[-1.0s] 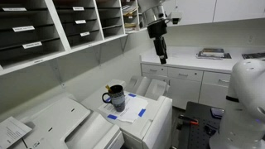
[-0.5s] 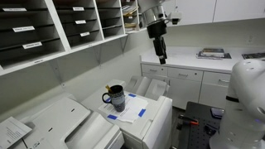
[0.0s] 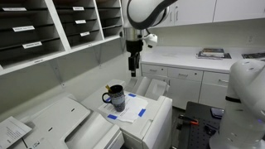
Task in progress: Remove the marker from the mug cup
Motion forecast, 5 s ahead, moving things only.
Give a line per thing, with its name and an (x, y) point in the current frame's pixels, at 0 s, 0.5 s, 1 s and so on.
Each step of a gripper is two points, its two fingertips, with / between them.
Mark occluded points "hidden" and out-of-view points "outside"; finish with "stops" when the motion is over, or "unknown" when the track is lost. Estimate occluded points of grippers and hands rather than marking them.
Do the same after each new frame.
gripper: (136, 68)/(133, 76) (122, 84)/(120, 89) (118, 85)/(116, 88) (118, 87)/(116, 90) (117, 90)/(115, 93) (116, 91)/(114, 93) (116, 92)/(114, 95) (115, 92)/(114, 95) (114, 93)/(114, 93) (115, 90)/(115, 92) (115, 91)/(114, 96)

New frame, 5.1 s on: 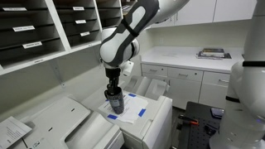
yellow marker: (112, 96) (112, 96) (113, 96) (112, 95) (111, 91) (110, 84) (117, 75) (133, 78) (146, 91) (141, 96) (135, 102)
gripper: (115, 92)/(113, 96) (114, 94)/(112, 97) (113, 95)/(111, 97) (113, 94)/(111, 96) (111, 87)/(109, 89) (108, 76)/(106, 78) (112, 63)/(109, 64) (131, 67)/(129, 68) (146, 85)/(144, 87) (143, 95)/(141, 96) (137, 92)/(131, 95)

